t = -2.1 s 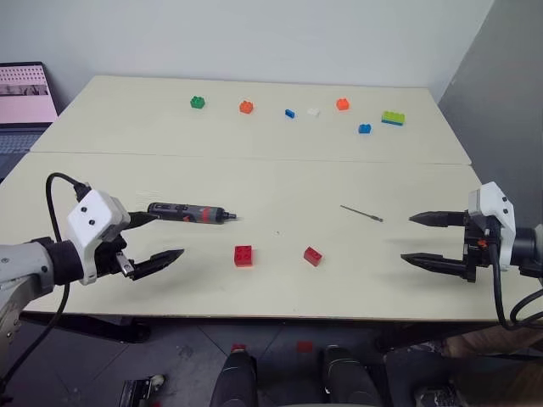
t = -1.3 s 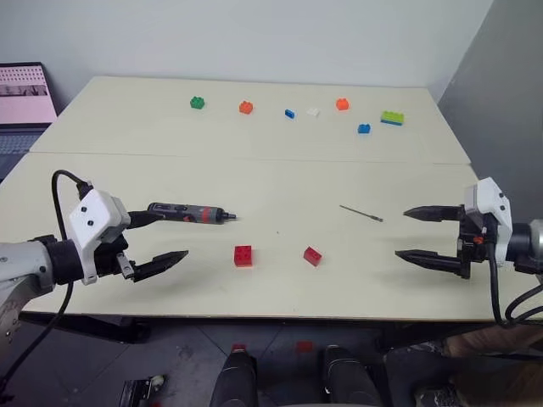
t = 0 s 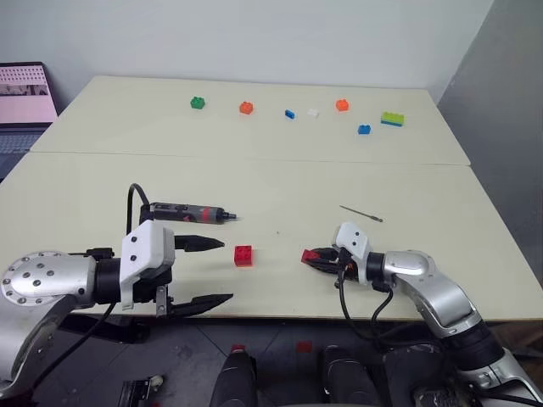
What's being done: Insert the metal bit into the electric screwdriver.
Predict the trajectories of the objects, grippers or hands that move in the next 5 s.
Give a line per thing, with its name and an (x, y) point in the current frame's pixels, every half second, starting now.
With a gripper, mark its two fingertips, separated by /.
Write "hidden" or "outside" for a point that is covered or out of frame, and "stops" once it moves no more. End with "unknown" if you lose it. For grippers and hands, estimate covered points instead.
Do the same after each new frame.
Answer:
small red brick: (311, 257) (397, 220) (437, 224) (433, 225) (437, 227) (437, 227) (437, 227) (437, 227) hidden hidden (437, 227)
red and orange brick: (243, 256) (243, 256) (243, 256) (243, 256) (243, 256) (243, 256) (260, 241) (322, 214) (389, 211) (398, 231) (406, 251)
left gripper: (225, 244)/(233, 295) (261, 223)/(271, 274) (287, 219)/(294, 270) (264, 214)/(274, 262) (190, 248)/(200, 293) (177, 249)/(187, 293) (193, 235)/(207, 280) (232, 222)/(247, 267) (257, 221)/(267, 268) (248, 216)/(259, 261) (239, 211)/(252, 253)
right gripper: (309, 252)/(305, 261) (398, 215)/(389, 221) (441, 220)/(432, 226) (448, 202)/(411, 218) (291, 235)/(287, 276) (245, 240)/(239, 276) (258, 232)/(251, 254) (326, 207)/(316, 221) (394, 198)/(377, 213) (400, 204)/(379, 225) (406, 209)/(380, 238)

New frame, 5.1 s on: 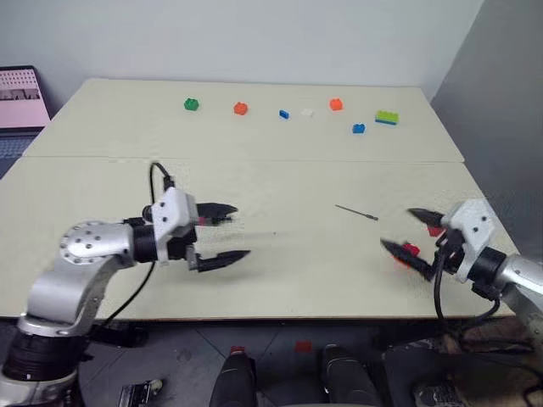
dark grey electric screwdriver: (190, 214) (190, 214) (190, 214) (190, 214) (190, 214) (190, 214) (214, 210) (251, 201) (265, 196) (271, 194) (266, 196)
left gripper: (238, 209)/(250, 252) (197, 192)/(207, 230) (211, 190)/(207, 226) (217, 200)/(214, 232) (218, 205)/(217, 229) (220, 209)/(220, 225) (242, 196)/(244, 213) (271, 176)/(277, 193) (275, 168)/(286, 181) (272, 165)/(287, 174) (264, 168)/(278, 177)
right gripper: (407, 210)/(380, 240) (366, 220)/(356, 260) (368, 228)/(355, 267) (353, 224)/(341, 267) (350, 223)/(338, 268) (350, 224)/(339, 270) (354, 208)/(343, 257) (357, 194)/(347, 244) (357, 186)/(344, 235) stops

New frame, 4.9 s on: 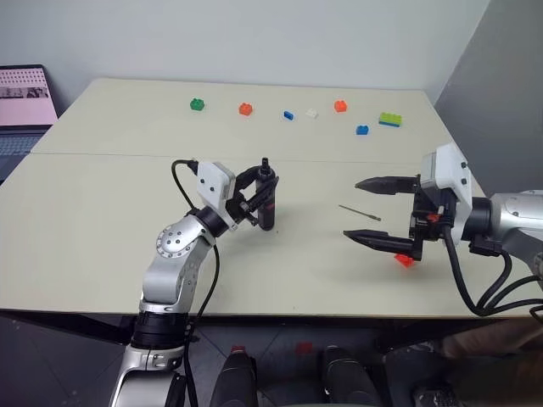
dark grey electric screwdriver: (266, 196) (268, 196) (271, 196) (269, 197) (271, 196) (301, 198) (300, 201) (298, 201) stops
thin metal bit: (361, 213) (361, 213) (361, 213) (361, 213) (353, 174) (362, 122) (342, 107) (316, 115) (303, 122) (301, 130) (301, 134)
left gripper: (264, 168)/(278, 177) (267, 168)/(281, 177) (271, 168)/(285, 177) (269, 169)/(284, 177) (272, 168)/(287, 177) (302, 168)/(319, 179) (301, 171)/(317, 181) (298, 172)/(314, 182) stops
right gripper: (355, 186)/(343, 232) (358, 192)/(349, 226) (360, 201)/(355, 220) (362, 210)/(361, 215) (357, 174)/(355, 177) (361, 126)/(360, 131) (339, 114)/(337, 117) (315, 122)/(311, 126) (302, 128)/(299, 132) (301, 134)/(298, 138) (301, 137)/(297, 141)

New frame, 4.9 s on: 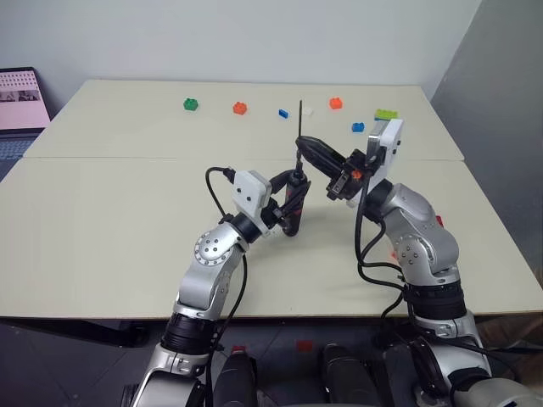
thin metal bit: (300, 135) (304, 131) (304, 135) (302, 140) (303, 141) (303, 141) (304, 139) (306, 137) (309, 136) (312, 134) (311, 141)
right gripper: (300, 137)/(295, 142) (303, 134)/(300, 138) (303, 140)/(299, 144) (302, 146)/(298, 150) (302, 148)/(298, 152) (300, 154)/(294, 164) (305, 151)/(292, 174) (308, 144)/(294, 169) (307, 140)/(297, 156) (307, 136)/(300, 143) (306, 140)/(300, 146)

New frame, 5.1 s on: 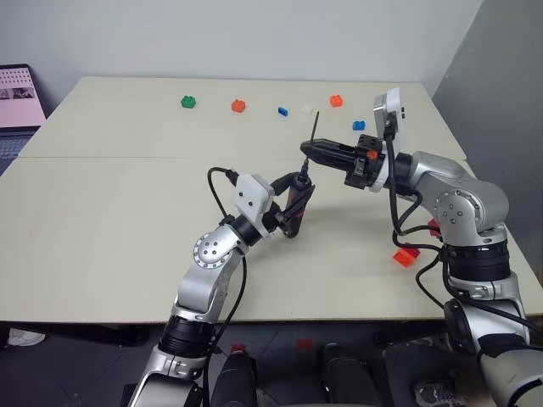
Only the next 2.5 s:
dark grey electric screwdriver: (297, 203) (297, 203) (267, 170) (261, 178) (264, 185) (262, 187)
thin metal bit: (311, 144) (311, 145) (316, 138) (313, 177) (320, 194) (316, 199)
left gripper: (300, 174)/(315, 186) (300, 174)/(315, 186) (283, 152)/(293, 168) (282, 173)/(284, 189) (278, 175)/(278, 193) (265, 165)/(262, 188)
right gripper: (305, 142)/(300, 148) (301, 145)/(294, 161) (372, 141)/(356, 167) (381, 168)/(368, 205) (367, 186)/(358, 224) (367, 189)/(358, 229)

